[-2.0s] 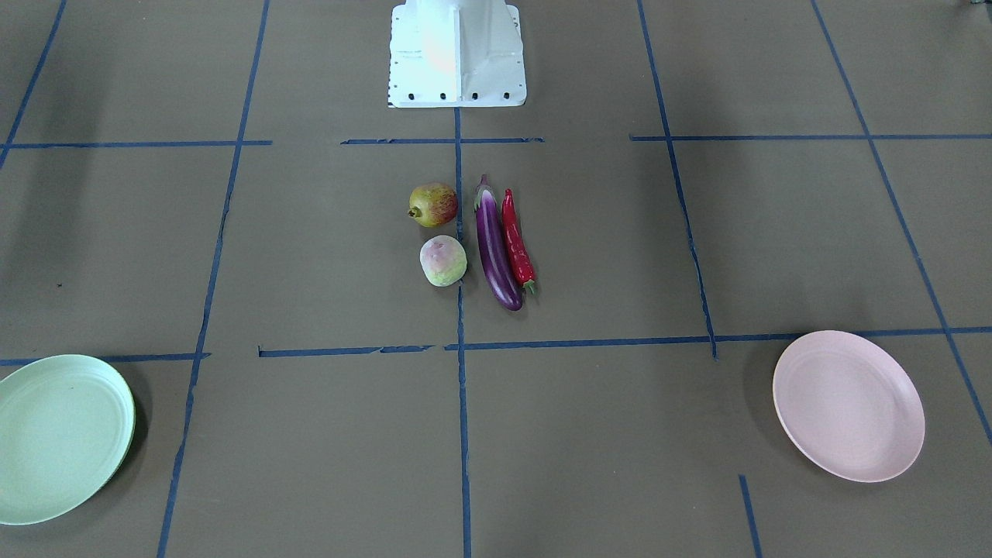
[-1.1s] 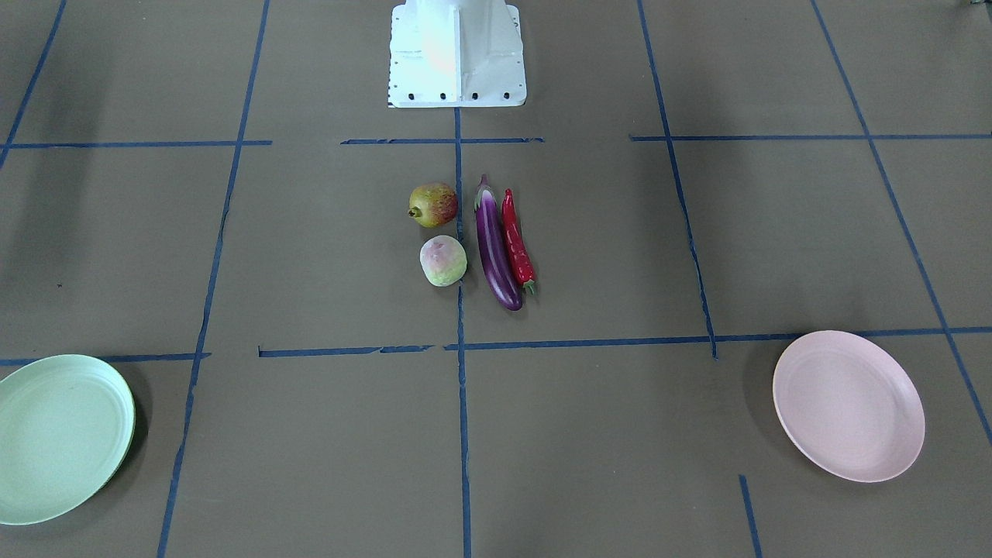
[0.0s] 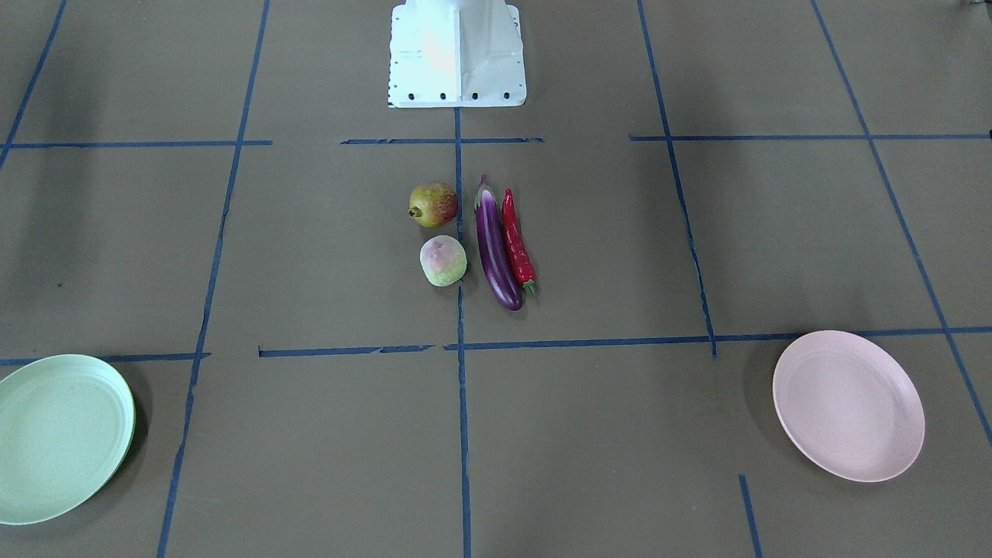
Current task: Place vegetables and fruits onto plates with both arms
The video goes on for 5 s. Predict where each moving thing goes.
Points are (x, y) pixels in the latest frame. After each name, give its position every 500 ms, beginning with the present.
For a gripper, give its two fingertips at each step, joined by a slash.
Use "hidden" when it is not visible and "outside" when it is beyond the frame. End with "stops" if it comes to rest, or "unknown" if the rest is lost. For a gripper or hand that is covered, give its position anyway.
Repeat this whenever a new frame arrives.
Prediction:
pale green-pink peach: (443, 260) (443, 260) (443, 260) (443, 260) (443, 260) (443, 260) (445, 261) (370, 289) (236, 338) (109, 384) hidden
robot's left gripper: outside/(987, 136) outside/(985, 136) outside/(985, 136) outside/(985, 136) outside/(983, 137) outside/(966, 144) outside/(960, 147) (930, 176)/(876, 170) (762, 197)/(709, 188) (614, 193)/(560, 190) (549, 218)/(496, 219)
robot's right gripper: outside (51, 192)/outside (261, 209)/(202, 222) (417, 237)/(360, 251) (459, 257)/(404, 270) (472, 259)/(419, 272) (473, 261)/(425, 271) (428, 278)/(382, 285) (242, 344)/(192, 340) (69, 420)/(14, 413) (15, 441)/outside

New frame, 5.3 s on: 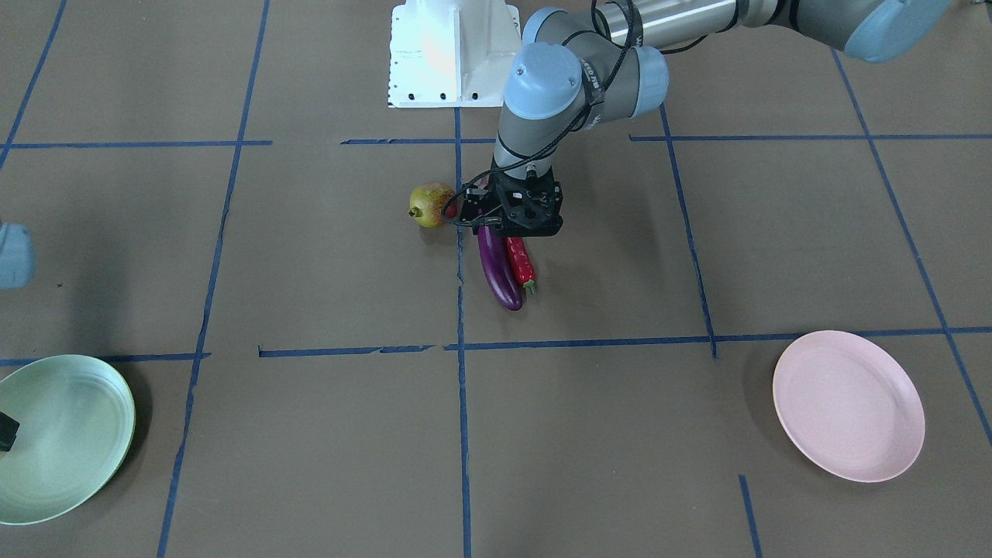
purple eggplant: (494, 248) (494, 248) (494, 248) (491, 248) (527, 261) (585, 281) (652, 308) (785, 378) (896, 436) stops
robot's left gripper: (527, 232)/(475, 235) (511, 241)/(470, 244) (506, 243)/(468, 245) (501, 244)/(465, 246) (484, 244)/(463, 245) (494, 244)/(475, 245) (649, 297)/(629, 301) (835, 372)/(814, 379) (894, 425)/(873, 431) (913, 428)/(855, 445) (887, 423)/(834, 443)
robot's right gripper: (9, 440)/outside outside outside outside outside outside (38, 340)/outside (266, 231)/(220, 223) (427, 166)/(381, 154) (457, 181)/(411, 165) (456, 196)/(412, 174)

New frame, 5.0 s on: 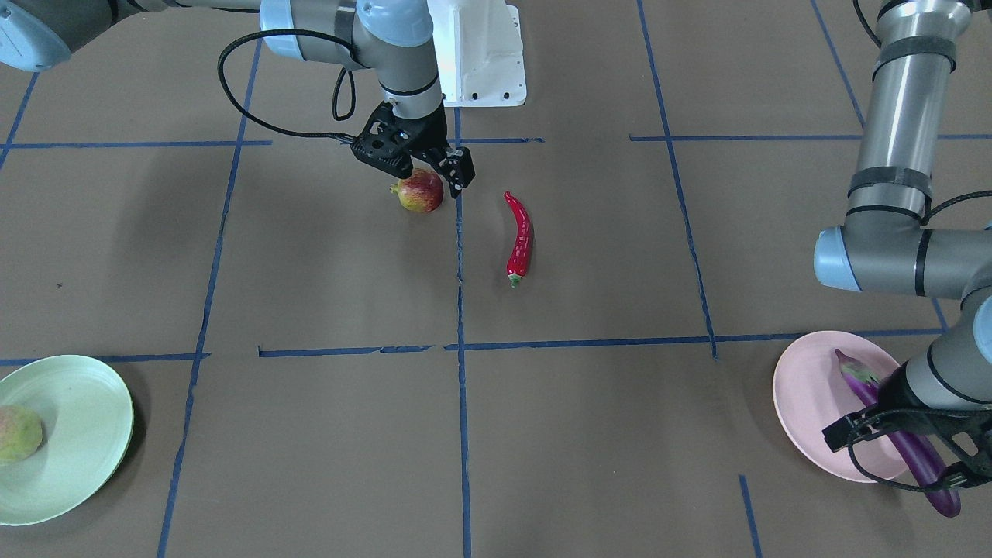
red-yellow pomegranate: (420, 191) (421, 191) (411, 197) (376, 219) (342, 240) (287, 271) (169, 335) (82, 385) (72, 402) (68, 413) (76, 409)
red chili pepper: (521, 239) (521, 239) (521, 239) (521, 239) (521, 239) (521, 239) (522, 239) (548, 256) (638, 315) (714, 359) (762, 371)
robot's left gripper: (886, 423)/(833, 443) (882, 421)/(830, 444) (879, 420)/(828, 444) (850, 413)/(801, 438) (685, 346)/(636, 359) (561, 273)/(512, 268) (542, 267)/(502, 257) (526, 265)/(510, 261) (598, 315)/(579, 312) (763, 395)/(743, 398) (860, 418)/(841, 423)
robot's right gripper: (456, 196)/(412, 174) (451, 196)/(409, 169) (447, 201)/(406, 173) (443, 201)/(406, 177) (412, 223)/(371, 198) (305, 288)/(253, 266) (191, 349)/(130, 329) (87, 403)/(19, 387) (73, 423)/(8, 409) (107, 408)/(42, 398) (130, 372)/(60, 368)

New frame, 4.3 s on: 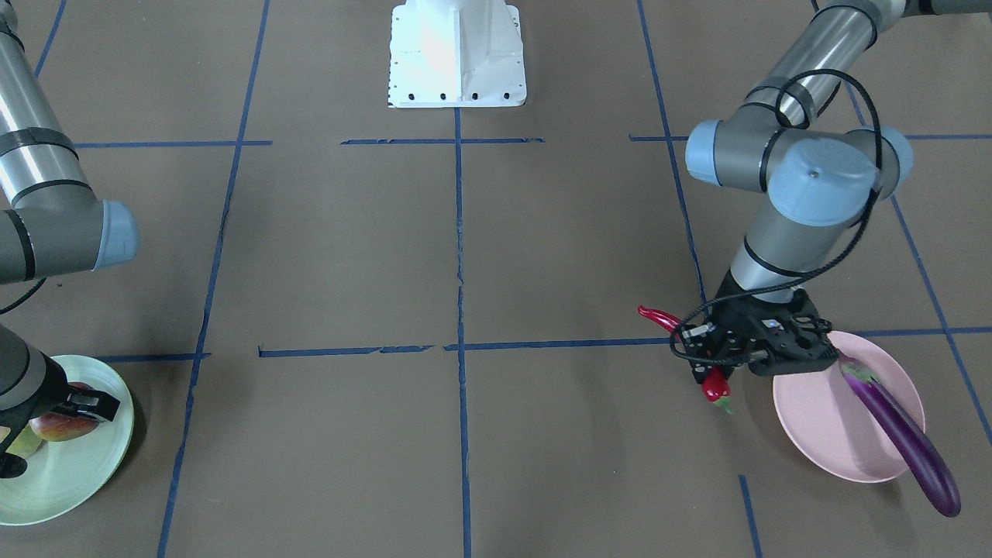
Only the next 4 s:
red-yellow pomegranate: (65, 414) (74, 410) (82, 407) (91, 403) stops
red chili pepper: (697, 355) (746, 367) (795, 379) (844, 391) (853, 394) stops
robot's left gripper: (713, 375)/(694, 376) (838, 415)/(819, 420) (889, 418)/(863, 423) (900, 397)/(842, 404) (943, 332)/(886, 335) outside/(959, 260) outside outside outside
robot's right gripper: (99, 413)/(36, 401) (119, 395)/(49, 388) (145, 292)/(73, 289) (130, 176)/(60, 173) (52, 146)/outside outside outside outside outside

